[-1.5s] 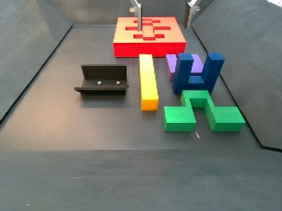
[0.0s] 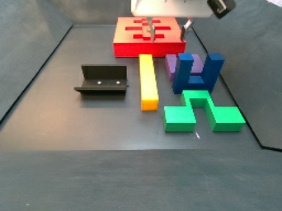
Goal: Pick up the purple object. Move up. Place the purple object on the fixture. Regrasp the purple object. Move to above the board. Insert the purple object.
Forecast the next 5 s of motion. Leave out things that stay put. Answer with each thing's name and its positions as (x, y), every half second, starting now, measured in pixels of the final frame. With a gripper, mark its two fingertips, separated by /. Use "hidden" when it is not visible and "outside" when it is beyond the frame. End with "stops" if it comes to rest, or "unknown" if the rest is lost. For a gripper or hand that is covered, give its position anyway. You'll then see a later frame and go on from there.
purple U-shaped block: (185, 68) (185, 68) (185, 68) (185, 68) (186, 68) (187, 68) (188, 67) (189, 67) (190, 66) (190, 65) (190, 62)
gripper: (152, 39)/(180, 40) (153, 48)/(179, 48) (158, 51)/(184, 51) (157, 55)/(183, 54) (162, 59)/(187, 58) (161, 59)/(187, 58) (161, 58)/(187, 58) (169, 59)/(180, 58) (170, 57)/(181, 57) (170, 57)/(181, 57) (170, 54)/(182, 54)

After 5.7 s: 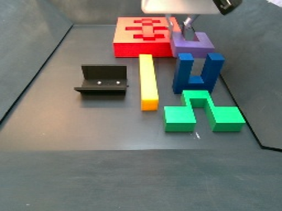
purple U-shaped block: (193, 45) (173, 25) (156, 4) (137, 1) (125, 6) (120, 18) (113, 27) (105, 39) (103, 51) (101, 62) (101, 68)
gripper: (168, 35)/(180, 36) (149, 16)/(162, 17) outside outside outside (94, 5)/(110, 3) (84, 13)/(101, 12) (79, 25)/(96, 24) (79, 33)/(95, 33) (78, 46)/(93, 47) (79, 52)/(94, 53)

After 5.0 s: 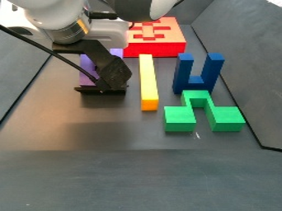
gripper: (79, 52)/(94, 53) (82, 55)/(97, 55) (69, 48)/(102, 48) (58, 30)/(96, 28) (50, 32)/(89, 28) (48, 27)/(89, 26) (55, 20)/(96, 20) (68, 33)/(103, 32) (73, 38)/(106, 36) (74, 50)/(106, 48) (73, 62)/(104, 59)

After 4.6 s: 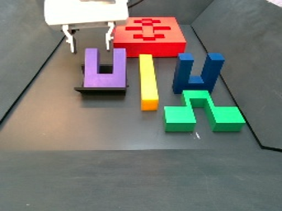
purple U-shaped block: (105, 68) (105, 68) (105, 68) (104, 66) (103, 63) (102, 61) (98, 42) hidden hidden hidden hidden
gripper: (74, 53)/(106, 51) (72, 63)/(103, 60) (71, 65)/(102, 62) (79, 63)/(93, 62) (79, 61)/(93, 59) (80, 59)/(95, 58) (77, 52)/(92, 51) outside outside outside outside

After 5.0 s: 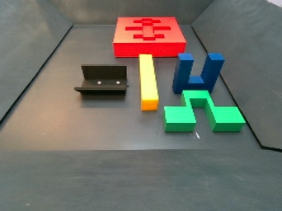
purple U-shaped block: hidden hidden hidden hidden hidden (141, 2) (145, 5) (148, 7) (148, 8) stops
gripper: outside outside outside outside outside outside outside outside (133, 0)/(143, 1) (130, 1)/(140, 2) (129, 1)/(139, 2)

